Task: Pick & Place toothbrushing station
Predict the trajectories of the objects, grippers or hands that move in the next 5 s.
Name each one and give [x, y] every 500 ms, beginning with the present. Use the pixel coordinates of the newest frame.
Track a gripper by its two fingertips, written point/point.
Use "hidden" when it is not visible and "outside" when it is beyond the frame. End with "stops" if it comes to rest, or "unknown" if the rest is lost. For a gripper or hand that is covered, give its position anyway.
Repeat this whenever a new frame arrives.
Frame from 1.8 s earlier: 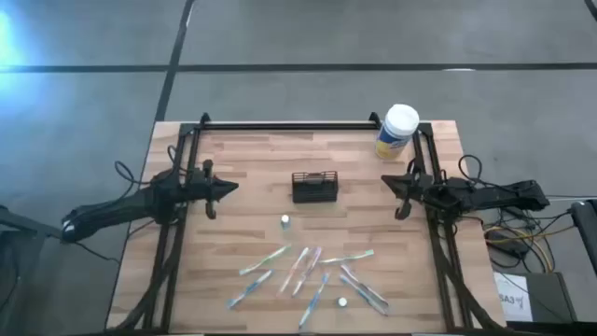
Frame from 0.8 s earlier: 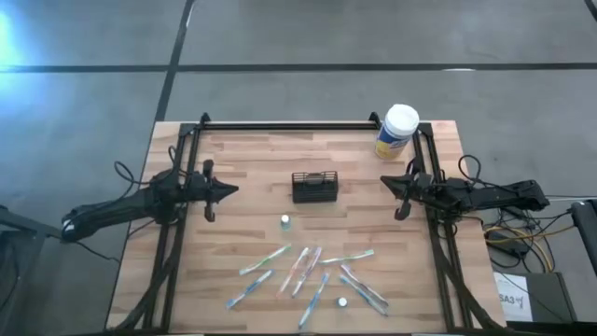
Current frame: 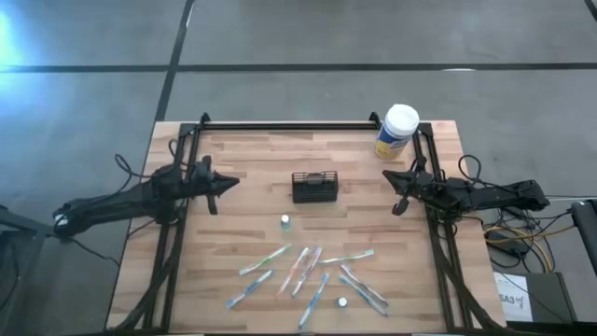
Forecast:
robot's left gripper: [240, 182]/[240, 182] [254, 187]/[255, 191] [279, 195]/[282, 203] [283, 204]/[286, 217] [283, 208]/[287, 222] [284, 207]/[288, 221] [286, 208]/[288, 218] [286, 212]/[287, 218] [289, 211]/[290, 217] [296, 201]/[296, 207] [307, 186]/[305, 192]

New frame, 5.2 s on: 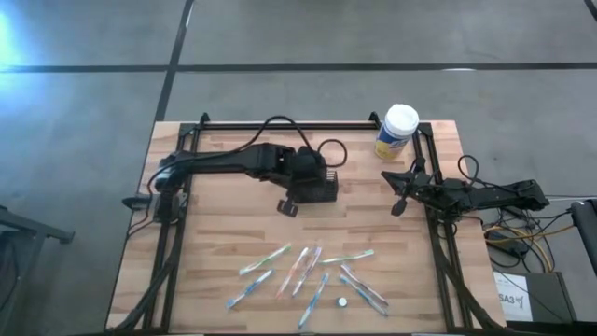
robot's left gripper: [310, 183]/[307, 189] [312, 174]/[309, 180] [313, 181]/[310, 186] [313, 184]/[310, 190] [313, 187]/[310, 192] [314, 187]/[311, 192] [315, 186]/[313, 191] [314, 187]/[311, 192] [319, 182]/[311, 195] [317, 175]/[309, 190] [290, 165]/[290, 167]

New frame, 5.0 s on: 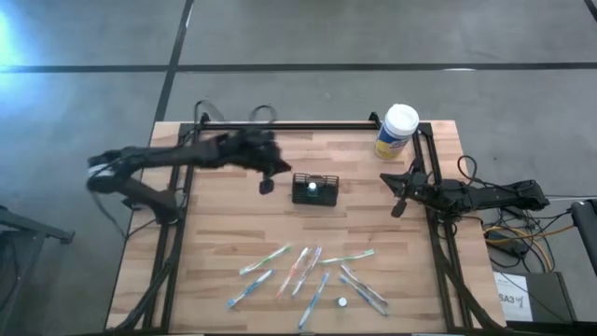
robot's left gripper: [290, 165]/[290, 167] [277, 159]/[277, 159] [290, 161]/[290, 162] [290, 164]/[291, 164] [293, 169]/[293, 169] [295, 176]/[295, 176] [296, 178]/[296, 178] [295, 177]/[295, 177] [279, 171]/[280, 171] [247, 183]/[247, 184] [239, 197]/[239, 198]
robot's right gripper: [380, 175]/[380, 175] [365, 191]/[365, 191] [346, 208]/[346, 208] [327, 215]/[327, 215] [328, 207]/[328, 207] [330, 201]/[330, 201] [330, 199]/[330, 199] [329, 201]/[329, 201] [327, 214]/[327, 214] [341, 209]/[341, 209] [365, 204]/[365, 204]

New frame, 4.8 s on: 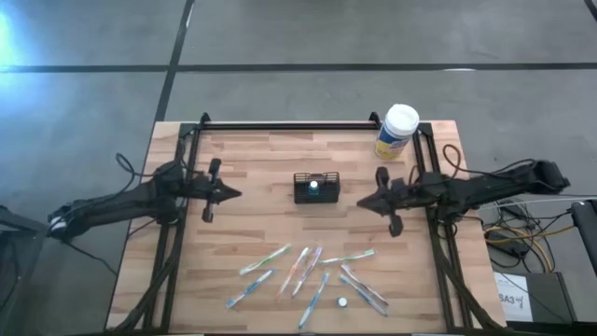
robot's right gripper: [358, 203]/[358, 203] [379, 207]/[379, 207] [382, 210]/[382, 210] [373, 205]/[373, 205] [362, 236]/[362, 236] [331, 288]/[334, 282] [331, 308]/[342, 294] [335, 308]/[349, 294] [337, 311]/[349, 299] [340, 308]/[349, 298] [341, 303]/[344, 299]

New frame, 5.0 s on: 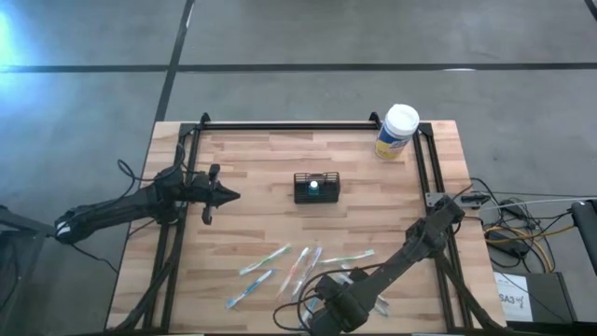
robot's left gripper: [240, 197]/[240, 197] [240, 197]/[240, 197] [240, 195]/[240, 196] [241, 189]/[241, 189] stops
robot's right gripper: [342, 303]/[345, 298] [339, 286]/[341, 280] [336, 231]/[337, 226] [342, 186]/[342, 181] [332, 178]/[331, 174] [330, 184]/[329, 179] [326, 189]/[325, 184] [323, 192]/[322, 187] [317, 193]/[316, 188] stops

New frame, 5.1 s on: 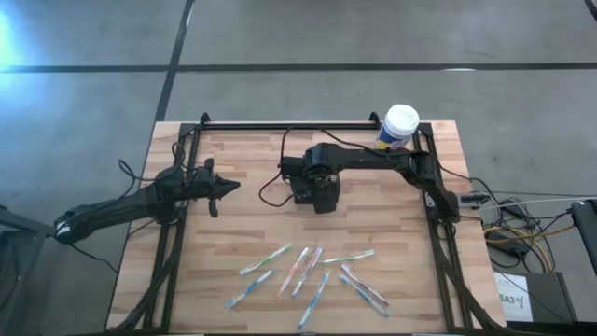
robot's left gripper: [240, 186]/[240, 186] [240, 185]/[240, 186] [240, 181]/[240, 182] [238, 177]/[238, 177] [237, 182]/[237, 182] [237, 183]/[237, 183] [237, 190]/[237, 191] [242, 196]/[242, 196] [254, 223]/[254, 225] [254, 249]/[257, 263] [254, 260]/[258, 273]
robot's right gripper: [317, 194]/[316, 189] [317, 196]/[315, 187] [324, 186]/[322, 176] [334, 158]/[334, 147] [362, 174]/[362, 170] [373, 184]/[373, 184] [373, 192]/[373, 192] [372, 193]/[372, 193] stops

